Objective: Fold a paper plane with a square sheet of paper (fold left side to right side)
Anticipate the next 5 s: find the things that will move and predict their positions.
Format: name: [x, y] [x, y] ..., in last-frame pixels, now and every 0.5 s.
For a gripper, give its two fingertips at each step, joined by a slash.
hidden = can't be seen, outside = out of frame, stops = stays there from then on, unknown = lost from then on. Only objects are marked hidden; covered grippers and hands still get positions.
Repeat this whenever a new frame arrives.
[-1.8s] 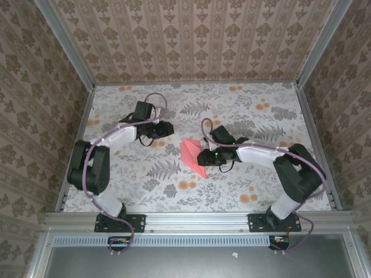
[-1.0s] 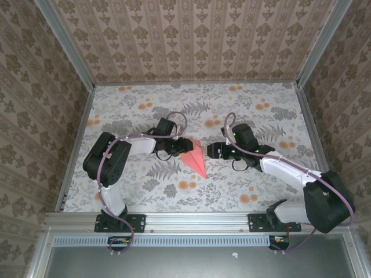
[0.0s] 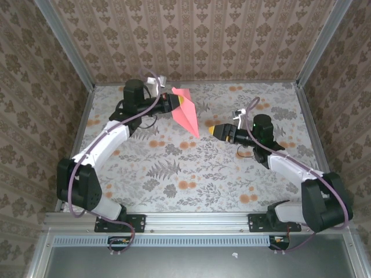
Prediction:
pink folded paper: [185, 111] [186, 109] [186, 111] [191, 114] [196, 123] [200, 138] [203, 152] [204, 157] stops
robot's left gripper: [183, 100]/[183, 100] [183, 96]/[183, 96] [184, 99]/[184, 99] [181, 102]/[185, 101] [151, 114]/[162, 113] [139, 119]/[151, 117] [142, 123]/[154, 121] [159, 139]/[170, 134] [184, 152]/[193, 146] [193, 147]/[194, 146] [192, 144]/[192, 144]
robot's right gripper: [209, 130]/[215, 132] [194, 126]/[196, 128] [193, 118]/[193, 119] [195, 122]/[195, 122] [208, 133]/[208, 133] [210, 145]/[211, 144] [207, 164]/[210, 157] [206, 165]/[219, 155] [218, 143]/[237, 141] [220, 141]/[239, 141] [207, 143]/[214, 143]

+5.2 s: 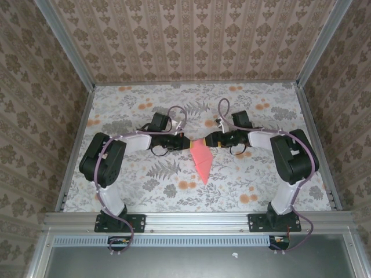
pink folded paper: [202, 158] [202, 158] [201, 159] [197, 163] [197, 159] [196, 159] [196, 159] [198, 157] [202, 154] [206, 150] [207, 149]
robot's left gripper: [192, 147]/[192, 147] [193, 148]/[193, 148] [191, 146]/[194, 146] [184, 137]/[194, 143] [193, 167]/[204, 178] [191, 166]/[199, 175] [192, 170]/[195, 173] [194, 171]/[195, 171] [198, 163]/[198, 163] [205, 157]/[205, 157] [207, 157]/[207, 157]
robot's right gripper: [203, 143]/[210, 144] [203, 145]/[206, 146] [208, 144]/[208, 144] [208, 149]/[208, 149] [206, 145]/[206, 145] [205, 147]/[205, 147] [205, 147]/[205, 147] [207, 142]/[212, 144] [223, 145]/[233, 148] [214, 149]/[224, 152] [213, 149]/[221, 153]

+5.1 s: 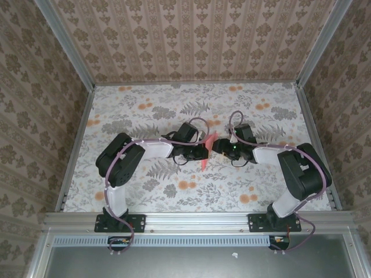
pink folded paper: [207, 148] [205, 149] [202, 149] [199, 148] [197, 147] [196, 147] [196, 148] [197, 150] [198, 153] [198, 154] [199, 158]
robot's left gripper: [207, 157]/[208, 157] [206, 158]/[207, 157] [205, 158]/[208, 157] [198, 150]/[204, 148] [194, 146]/[200, 143] [178, 146]/[185, 142] [186, 142]/[187, 141] [190, 143]/[190, 143] [191, 145]/[191, 145] [191, 146]/[191, 146] [180, 141]/[190, 144]
robot's right gripper: [212, 148]/[220, 152] [209, 144]/[215, 147] [208, 144]/[213, 147] [208, 144]/[213, 147] [208, 144]/[213, 147] [208, 144]/[213, 147] [208, 145]/[214, 148] [210, 134]/[217, 136] [203, 138]/[207, 139] [204, 141]/[204, 141] [206, 146]/[206, 146]

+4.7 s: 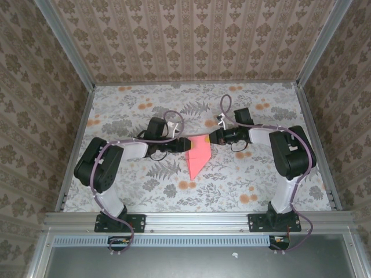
robot's left gripper: [187, 147]/[192, 146] [189, 152]/[200, 160] [196, 163]/[208, 174] [193, 166]/[198, 171] [196, 168]/[197, 168] [197, 165]/[197, 165] [201, 156]/[201, 156] stops
robot's right gripper: [205, 141]/[205, 141] [206, 146]/[207, 146] [203, 145]/[203, 145] [203, 146]/[203, 146] [203, 146]/[204, 146] [222, 126]/[234, 130] [221, 144]/[233, 148] [213, 146]/[221, 150] [206, 142]/[213, 146] [203, 142]/[209, 145] [203, 142]/[207, 145]

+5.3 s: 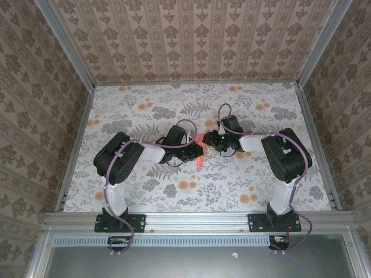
robot's left gripper: [202, 154]/[204, 154] [202, 152]/[205, 150] [195, 147]/[200, 145] [198, 147]/[200, 145] [198, 145]/[198, 145] stops

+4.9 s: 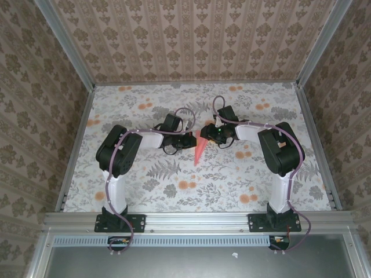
robot's left gripper: [196, 145]/[196, 145] [197, 144]/[197, 144] [197, 143]/[197, 143] [196, 143]/[196, 143] [196, 143]/[196, 143] [193, 141]/[196, 140] [202, 146]/[204, 145] [200, 154]/[202, 153] [198, 157]/[200, 156] [198, 158]/[200, 158] [198, 159]/[199, 159]
robot's right gripper: [201, 136]/[208, 140] [201, 136]/[208, 139] [205, 131]/[207, 132] [203, 135]/[204, 135] [206, 137]/[206, 137] stops

